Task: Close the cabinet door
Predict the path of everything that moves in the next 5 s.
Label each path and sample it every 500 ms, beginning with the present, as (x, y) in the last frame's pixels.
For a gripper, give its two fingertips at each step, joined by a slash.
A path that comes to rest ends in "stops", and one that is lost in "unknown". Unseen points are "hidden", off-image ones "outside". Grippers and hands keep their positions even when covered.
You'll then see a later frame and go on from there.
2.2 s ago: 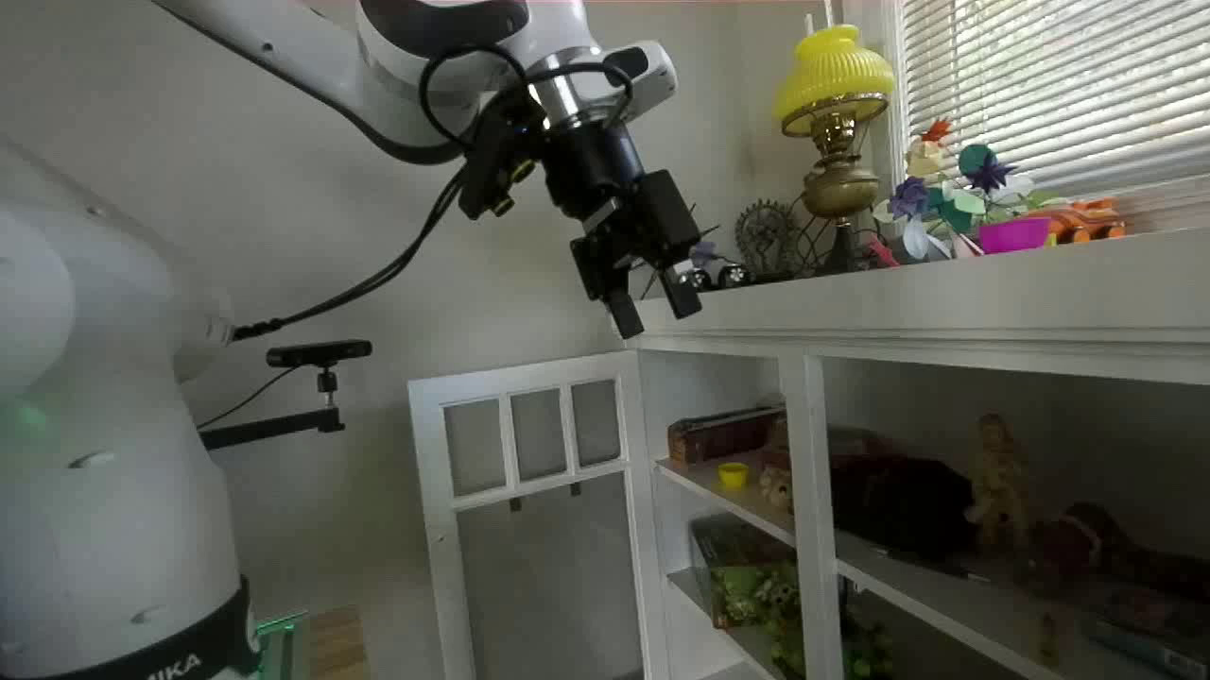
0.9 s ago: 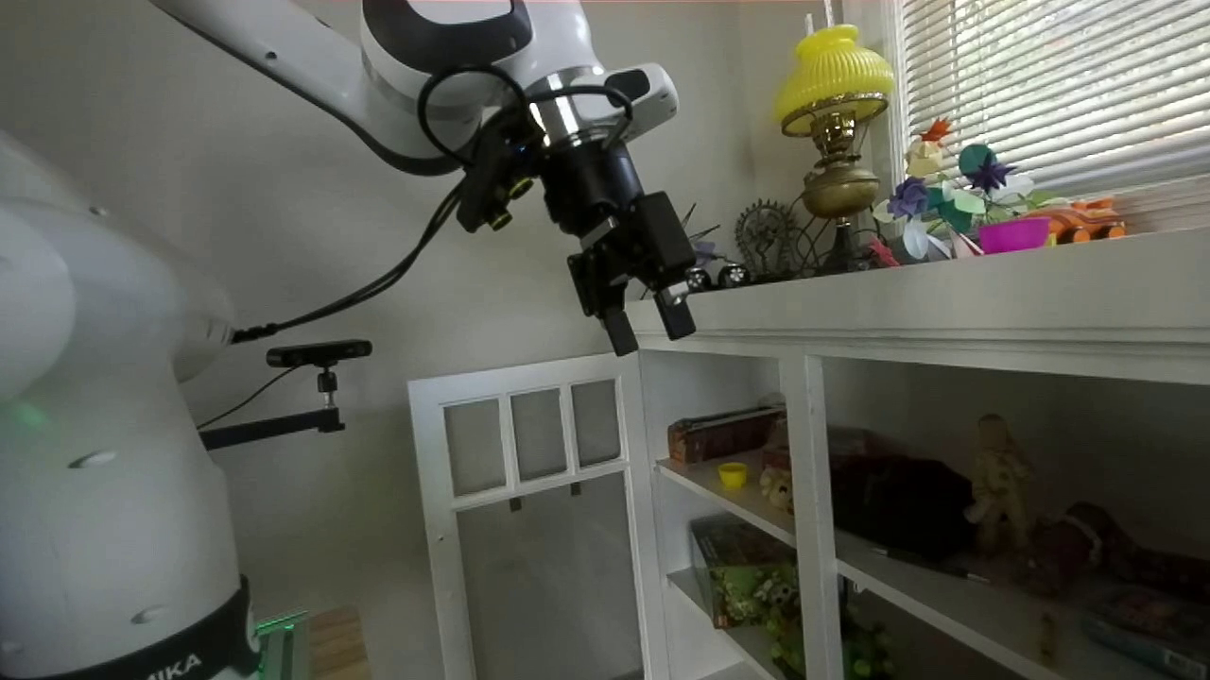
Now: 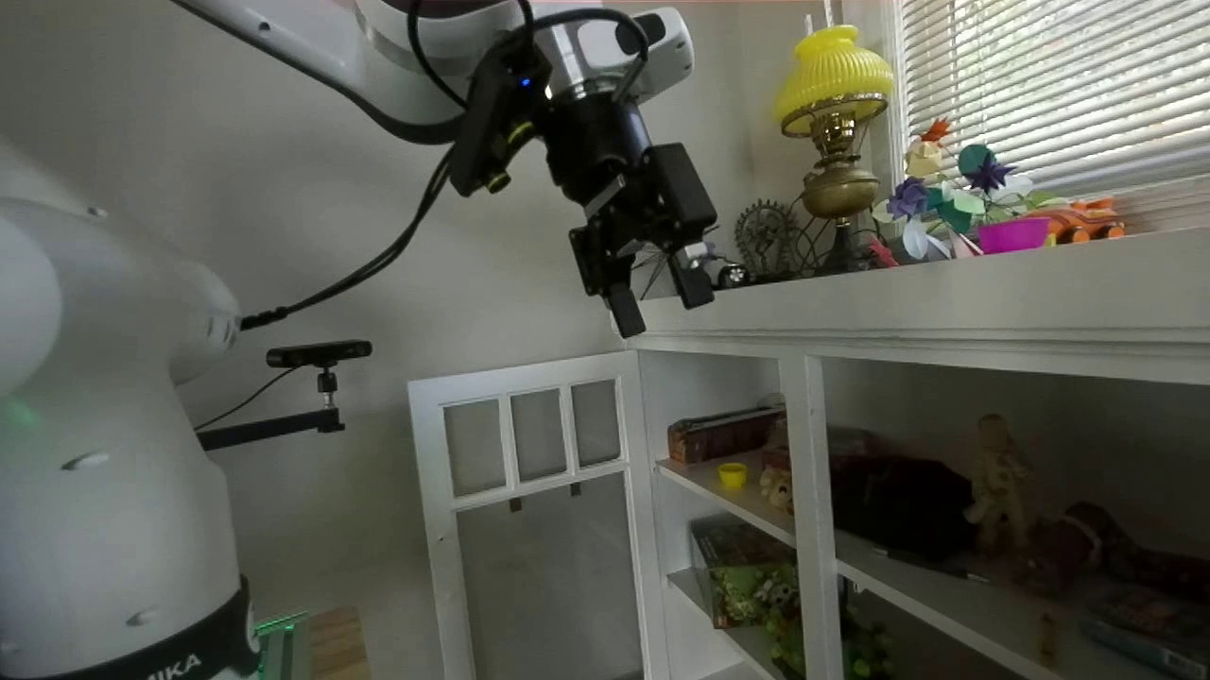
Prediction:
gripper: (703, 301)/(641, 331) (712, 282)/(642, 324) (712, 282)/(642, 324) (703, 296)/(634, 330) (641, 301)/(591, 316) (601, 312)/(562, 312) (605, 316)/(566, 316) (595, 343)/(558, 337) (586, 348)/(551, 339) (573, 349)/(538, 339) (541, 354)/(510, 345)

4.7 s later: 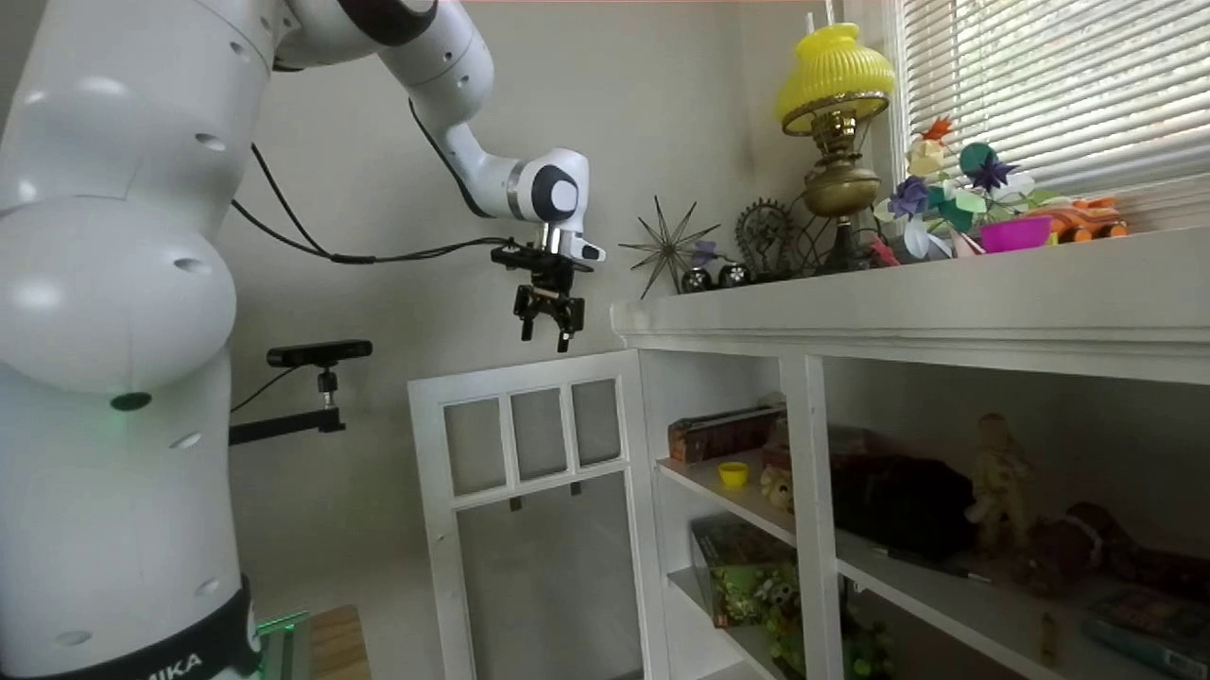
gripper: (563, 351)/(530, 341) (529, 354)/(499, 345) (513, 356)/(485, 347) (520, 367)/(494, 355) (518, 378)/(492, 366) (517, 382)/(491, 369) (518, 373)/(492, 361) (506, 371)/(481, 357) (502, 382)/(476, 368) (499, 392)/(474, 378) (511, 392)/(481, 383)

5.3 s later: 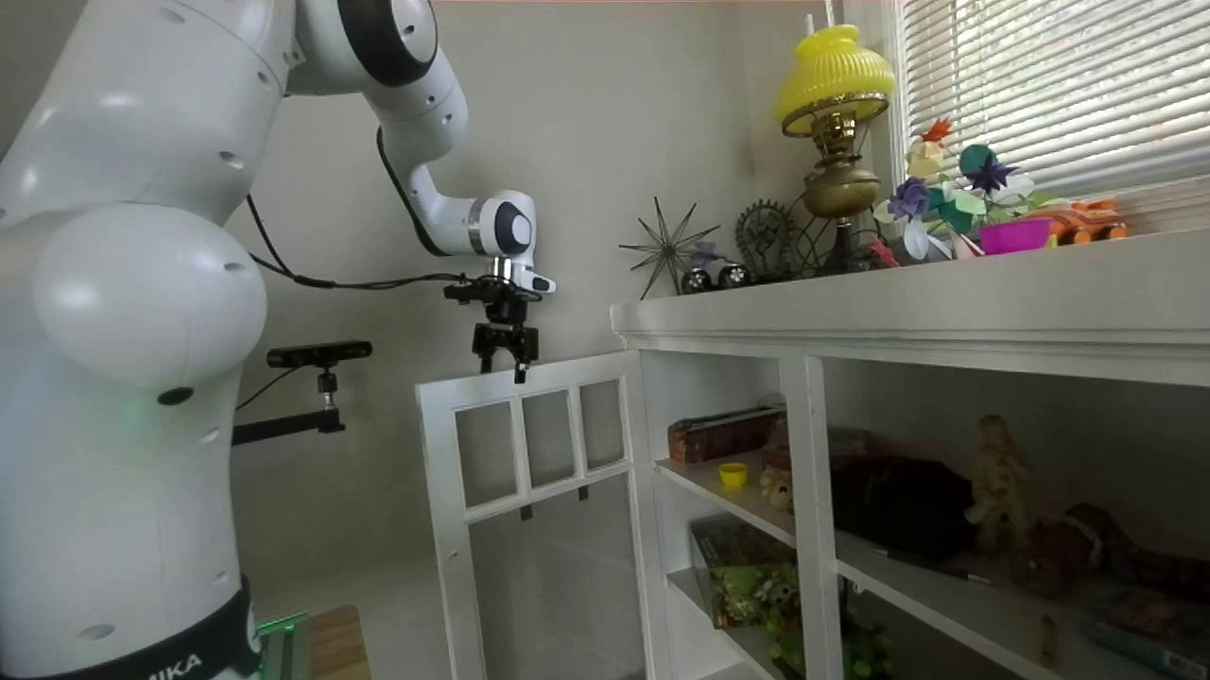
white glass-paned cabinet door: (546, 525) (546, 525) (546, 525) (546, 525) (546, 525) (549, 525) (551, 525) (558, 526) (567, 527) (583, 527) (599, 527)
gripper: (520, 382)/(489, 377) (527, 371)/(495, 369) (525, 361)/(492, 360) (510, 361)/(478, 358) (507, 382)/(474, 379) (510, 388)/(477, 385) (519, 389)/(486, 388) (535, 390)/(501, 390) (555, 386)/(520, 390) (578, 391)/(543, 397) (595, 386)/(561, 393)

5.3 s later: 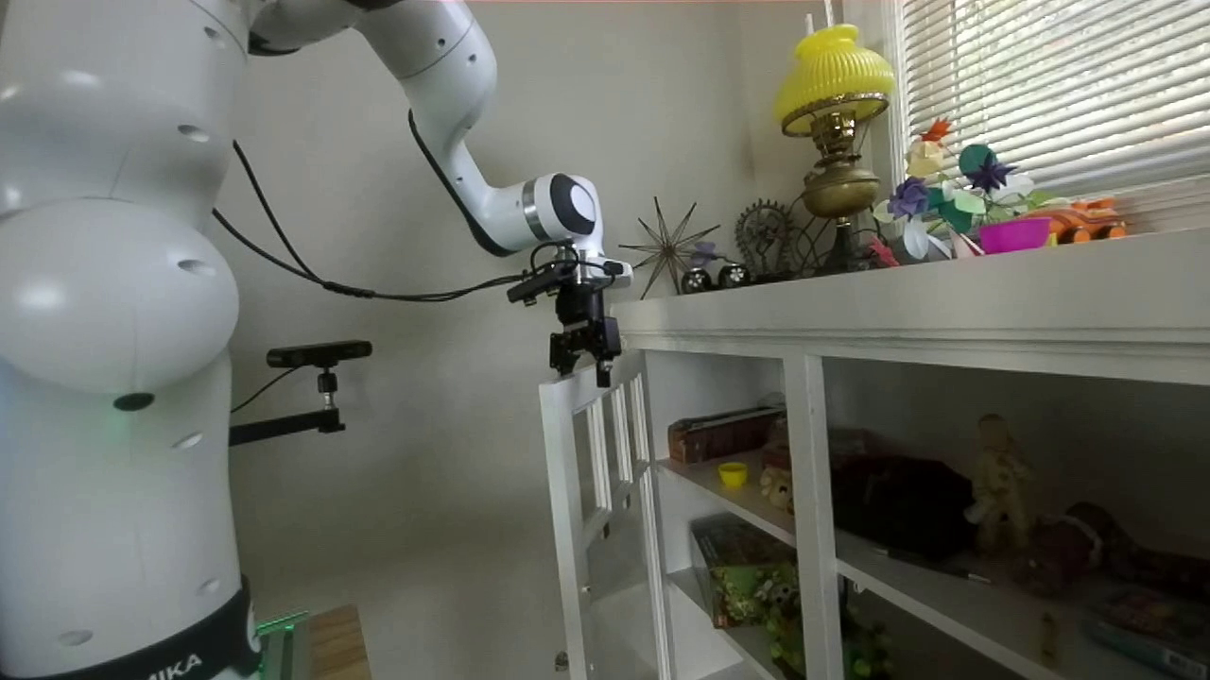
white glass-paned cabinet door: (607, 527) (620, 527) (633, 527) (646, 527) (658, 526) (669, 525) (682, 525) (693, 525) (701, 523) (709, 523) (715, 522)
gripper: (605, 386)/(572, 393) (617, 391)/(586, 399) (630, 388)/(602, 399) (648, 382)/(622, 398) (657, 383)/(637, 398) (667, 384)/(656, 396) (683, 383)/(672, 386) (696, 390)/(679, 387) (713, 393)/(687, 396) (731, 384)/(701, 393) (743, 380)/(708, 393)

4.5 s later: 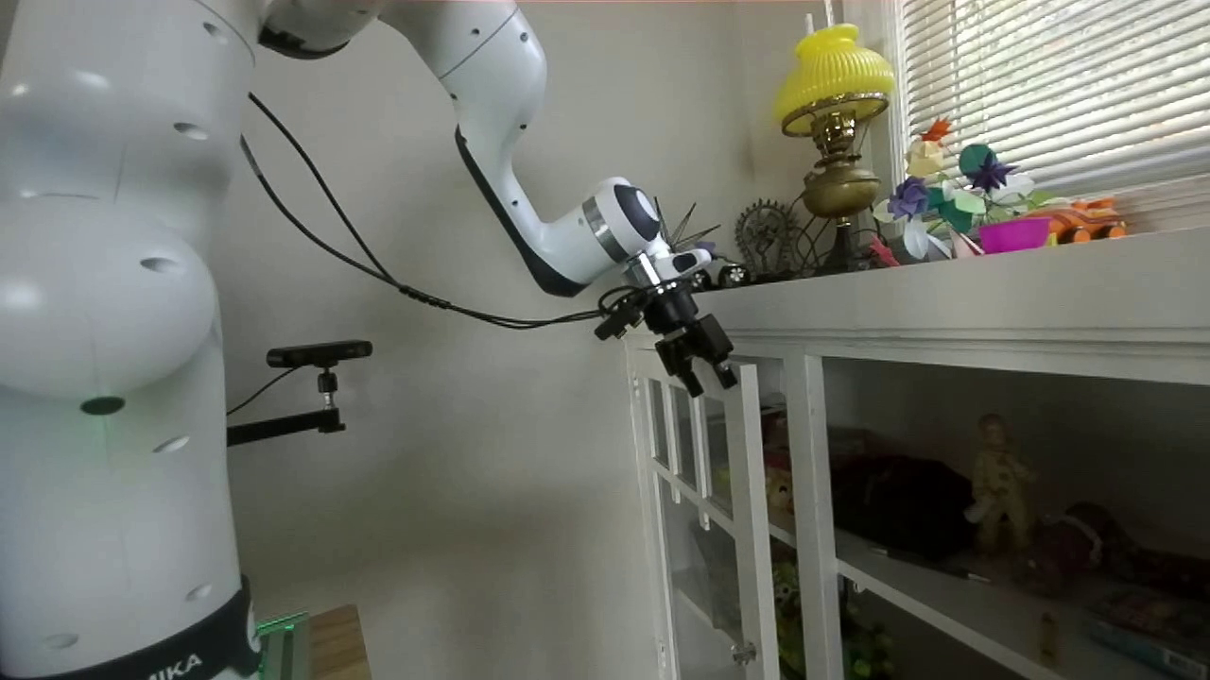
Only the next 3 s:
gripper: (730, 385)/(700, 393) (742, 380)/(708, 392) (756, 380)/(718, 396) (770, 379)/(727, 398) (773, 380)/(727, 400) (674, 405)/(632, 408) (575, 441)/(539, 431)

